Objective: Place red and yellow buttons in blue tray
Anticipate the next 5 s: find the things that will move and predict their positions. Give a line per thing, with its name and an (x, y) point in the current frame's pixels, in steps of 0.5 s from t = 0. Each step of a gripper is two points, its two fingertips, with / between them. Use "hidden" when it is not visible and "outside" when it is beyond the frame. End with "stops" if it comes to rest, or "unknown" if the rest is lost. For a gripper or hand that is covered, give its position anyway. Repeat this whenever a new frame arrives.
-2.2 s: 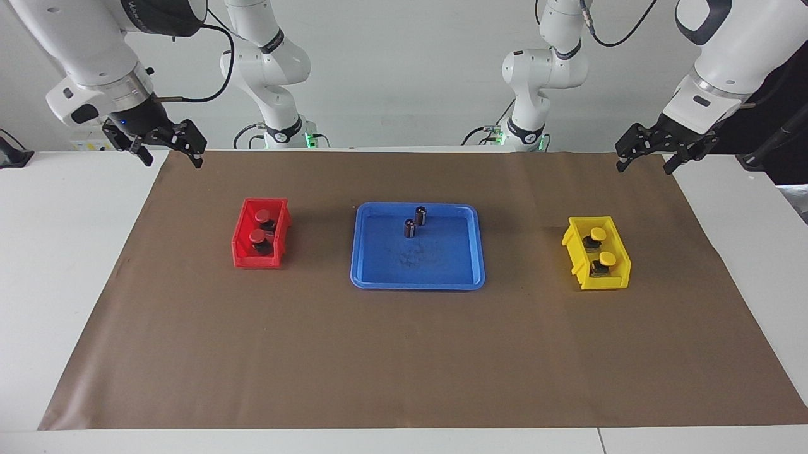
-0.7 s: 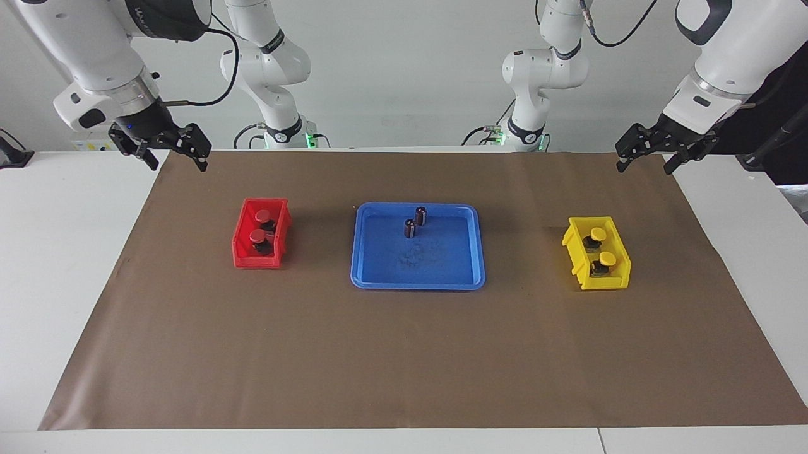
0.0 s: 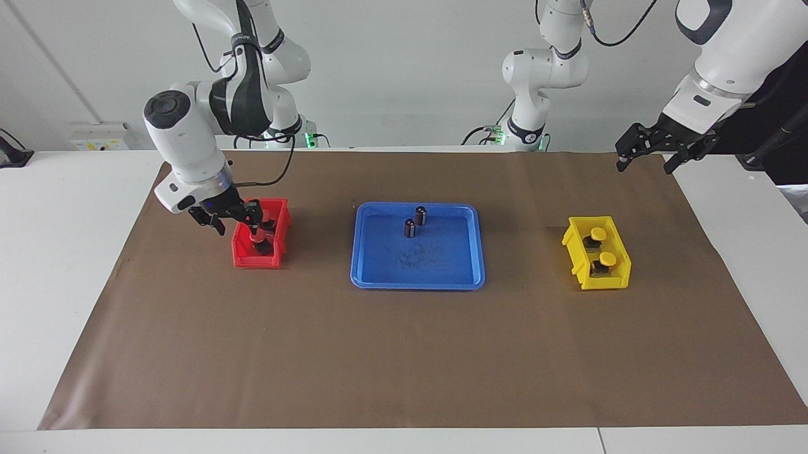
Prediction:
red push button: (260, 241) (260, 241) (260, 241) (260, 241) (260, 241) (256, 238) (290, 238) (356, 249) (407, 260) stops
robot's right gripper: (222, 230)/(252, 230) (233, 243)/(259, 243) (244, 243)/(268, 242) (246, 242)/(268, 241) (248, 240)/(268, 239) (246, 235)/(262, 235) (269, 233)/(288, 233) (379, 248)/(396, 250) (401, 256)/(416, 258) (403, 255)/(418, 256) (379, 245)/(414, 250)

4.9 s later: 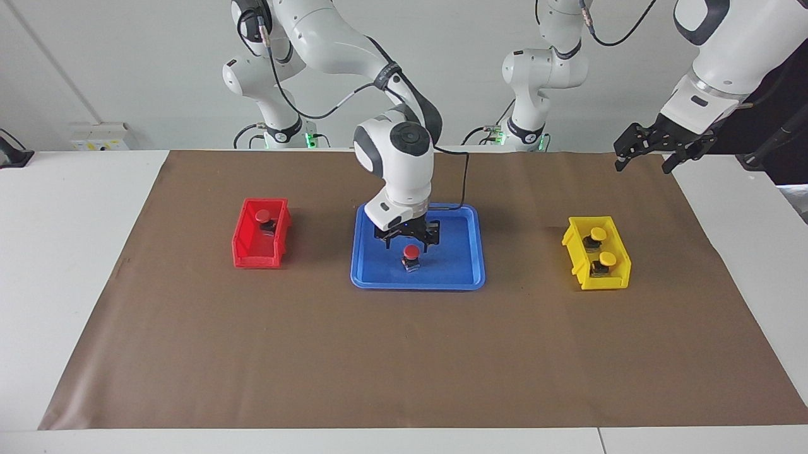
yellow push button: (603, 264) (603, 264) (603, 264) (603, 264) (603, 264) (603, 264) (603, 264) (606, 257) (596, 239) (458, 245) (446, 250)
robot's left gripper: (621, 168)/(665, 170) (611, 204)/(651, 205) (619, 258)/(649, 258) (606, 265)/(632, 263) (591, 262)/(616, 260) (599, 261)/(622, 259) (596, 260)/(618, 258) (598, 260)/(613, 259) (590, 234)/(606, 232) (449, 240)/(464, 238) (434, 250)/(450, 248)
robot's right gripper: (390, 247)/(423, 251) (301, 223)/(340, 227) (240, 219)/(279, 218) (229, 221)/(264, 219) (241, 218)/(270, 217) (245, 223)/(271, 222) (249, 222)/(272, 221) (252, 223)/(273, 222) (254, 223)/(273, 221) (256, 222)/(271, 221) (241, 217)/(258, 216)

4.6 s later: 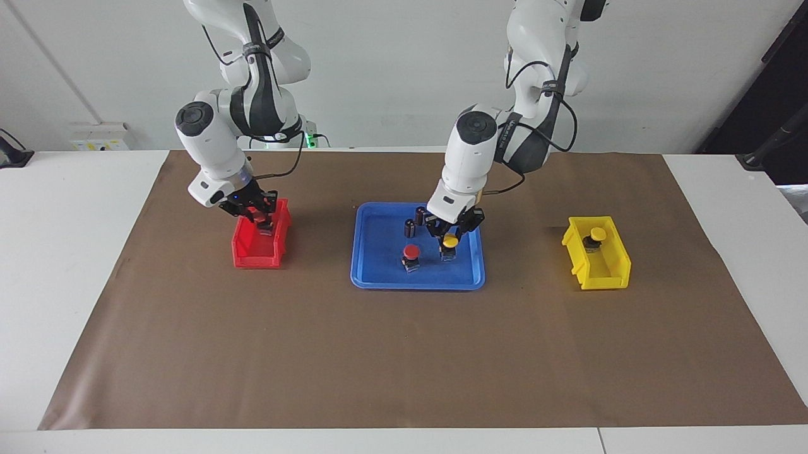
red push button: (261, 221) (257, 222) (260, 224) (319, 241) (368, 255) stops
yellow push button: (595, 238) (595, 238) (595, 238) (595, 238) (595, 238) (595, 238) (595, 238) (595, 238) (596, 233) (562, 222) (468, 236)
robot's left gripper: (441, 242)/(455, 240) (433, 251)/(452, 247) (466, 223)/(502, 218) (594, 218)/(631, 216) (607, 226)/(632, 226) (594, 234)/(618, 233) (593, 236)/(616, 236) (587, 237)/(609, 236) (592, 238)/(606, 237) (548, 213)/(564, 212) (459, 234)/(474, 233)
robot's right gripper: (255, 222)/(269, 220) (238, 217)/(255, 215) (266, 225)/(284, 224) (351, 248)/(367, 249) (362, 253)/(377, 254) (354, 253)/(378, 255) (255, 231)/(294, 238) (172, 180)/(214, 185) (158, 172)/(200, 178) (161, 173)/(203, 178) (169, 174)/(211, 178)

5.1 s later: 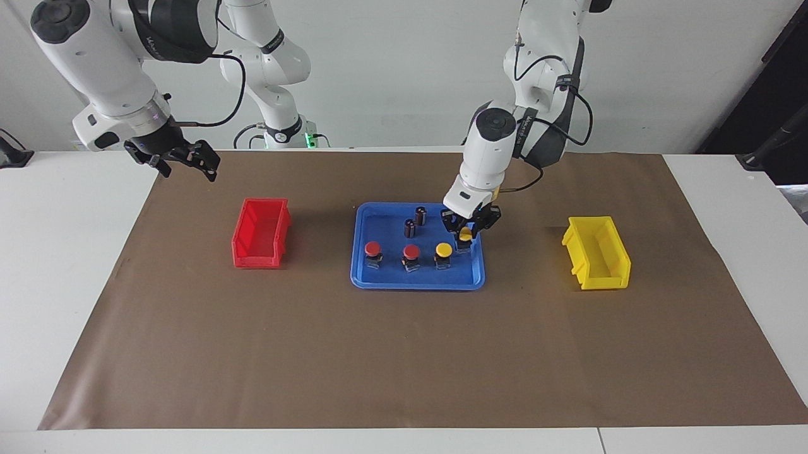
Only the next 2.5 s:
robot's left gripper: (456, 238)/(471, 237) (456, 247)/(470, 246) (451, 248)/(477, 245) (463, 248)/(490, 244) (538, 217)/(577, 213) (608, 175)/(650, 175)

